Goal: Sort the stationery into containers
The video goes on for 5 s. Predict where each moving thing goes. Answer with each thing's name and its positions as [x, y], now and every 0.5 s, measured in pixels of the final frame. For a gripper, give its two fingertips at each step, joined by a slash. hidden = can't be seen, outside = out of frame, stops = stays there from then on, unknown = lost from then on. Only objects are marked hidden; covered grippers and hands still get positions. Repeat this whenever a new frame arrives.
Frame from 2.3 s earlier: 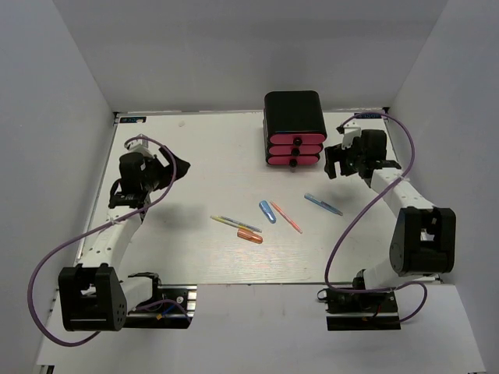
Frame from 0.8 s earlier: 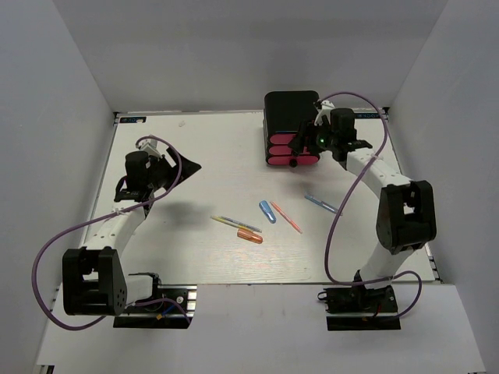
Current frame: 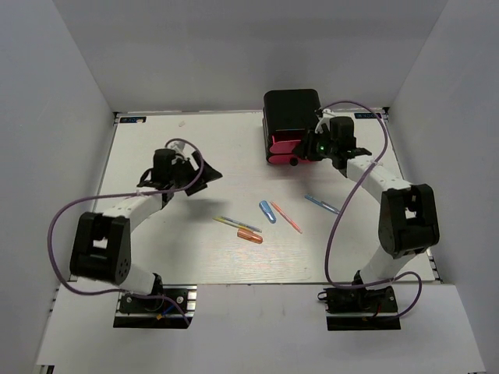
light blue pen: [324, 205] [324, 205] [324, 205] [324, 205] [322, 205] [311, 192] [303, 154] [297, 134] [296, 143] hidden hidden
robot's left gripper: [208, 184]/[221, 175] [242, 187]/[257, 182] [248, 191]/[262, 188] [246, 193]/[261, 190] [243, 193]/[260, 191] [246, 187]/[263, 183] [246, 190]/[264, 185] [248, 192]/[266, 188] [250, 194]/[269, 188] [257, 211]/[273, 206] [260, 214]/[271, 211]
robot's right gripper: [294, 152]/[300, 152] [293, 161]/[305, 160] [302, 187]/[312, 182] [313, 207]/[325, 198] [319, 206]/[324, 202] [312, 206]/[313, 203] [301, 146]/[302, 142] [292, 134]/[292, 130] [294, 142]/[296, 131] [322, 120]/[322, 120] [325, 149]/[325, 149]

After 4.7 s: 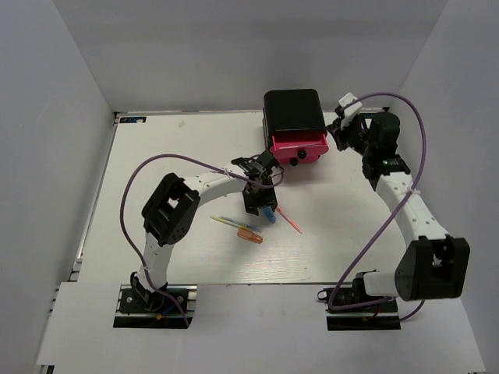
short blue correction tape: [267, 212] [265, 213] [271, 192] [295, 133] [287, 119] [257, 152] [250, 184] [249, 199] stops
robot's left gripper: [258, 213]/[273, 210] [261, 214]/[270, 211] [257, 212]/[263, 211] [292, 134]/[298, 132] [284, 119]/[291, 119] [253, 152]/[260, 151] [245, 188]/[251, 186] [246, 199]/[252, 198] stops
robot's right gripper: [326, 127]/[326, 127] [325, 153]/[325, 153] [313, 181]/[324, 169] [315, 200]/[315, 200] [316, 203]/[316, 203] [309, 213]/[313, 206] [303, 211]/[308, 203] [297, 216]/[302, 207] [296, 217]/[301, 208] [295, 214]/[301, 206] [287, 167]/[294, 163]

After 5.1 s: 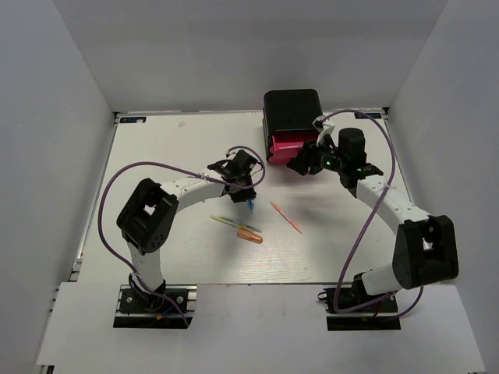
pink top drawer: [300, 145] [300, 145] [299, 144] [299, 143] [298, 138] [298, 135] stops
robot's right gripper: [287, 164]/[294, 160] [291, 165]/[298, 164] [298, 161]/[306, 161] [300, 159]/[303, 159] [299, 146]/[302, 146] [298, 142]/[302, 142] [296, 158]/[304, 157] [295, 158]/[304, 158] [295, 151]/[303, 152] [291, 152]/[297, 154] [291, 152]/[296, 154]

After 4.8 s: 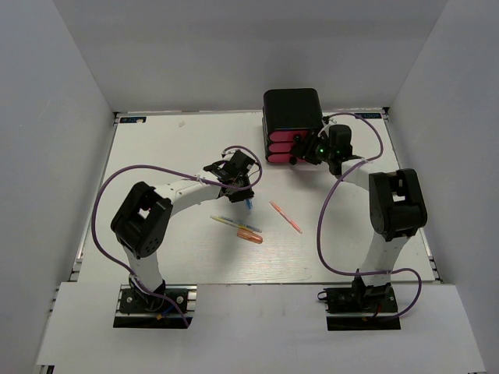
pink middle drawer: [295, 144] [295, 144] [295, 144] [295, 144] [295, 144] [295, 148] [295, 152] [296, 154] stops
short blue correction tape: [248, 198] [249, 196] [262, 168] [260, 167] [259, 168] [260, 166] [274, 153] [283, 145] [284, 148] [287, 154] [288, 156]
robot's left gripper: [244, 198]/[250, 196] [245, 197]/[251, 195] [258, 169]/[264, 169] [256, 170]/[262, 170] [255, 168]/[261, 168] [256, 167]/[262, 167] [272, 151]/[278, 152] [279, 145]/[285, 146] [278, 146]/[284, 147] [275, 145]/[288, 146] [259, 157]/[259, 157]
robot's right gripper: [290, 152]/[297, 154] [292, 156]/[296, 157] [293, 168]/[298, 170] [290, 155]/[296, 158] [291, 148]/[296, 151] [292, 151]/[296, 154] [294, 163]/[299, 166] [294, 166]/[299, 168] [291, 168]/[301, 173] [291, 171]/[301, 176] [293, 188]/[295, 187]

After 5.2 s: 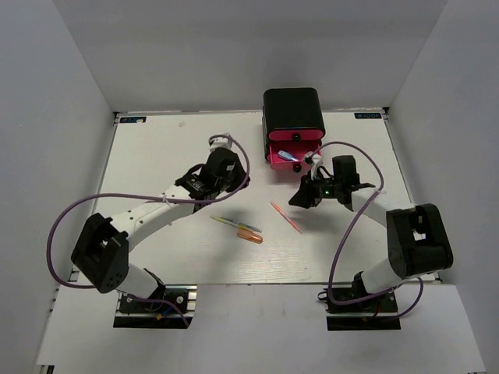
short orange correction tape: [249, 236] [249, 236] [249, 236] [250, 236] [253, 234] [262, 186] [281, 149] [285, 158] stops
robot's left gripper: [244, 179]/[248, 178] [225, 195]/[239, 188] [204, 201]/[219, 191] [194, 207]/[209, 195] [193, 211]/[208, 199] [203, 211]/[218, 200] [206, 210]/[221, 199] stops
robot's right gripper: [288, 202]/[291, 199] [272, 238]/[270, 224] [264, 247]/[263, 236] [249, 241]/[250, 232] [255, 237]/[256, 231] [262, 185]/[265, 179] [281, 151]/[284, 145] [286, 159]/[292, 149] [288, 156]/[288, 156] [293, 178]/[293, 178] [293, 167]/[293, 167]

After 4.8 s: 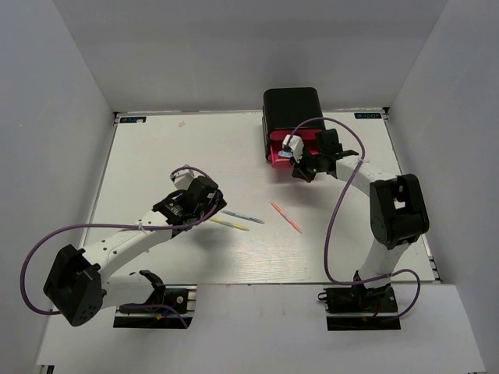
pink middle drawer: [297, 154] [296, 146] [296, 144] stops
robot's right gripper: [293, 175]/[293, 175] [292, 156]/[292, 156] [290, 155]/[290, 155] [294, 154]/[294, 154] [291, 159]/[291, 159] [294, 172]/[303, 168] [294, 163]/[304, 162] [290, 164]/[300, 165] [294, 172]/[303, 173] [295, 172]/[304, 176] [293, 158]/[301, 162]

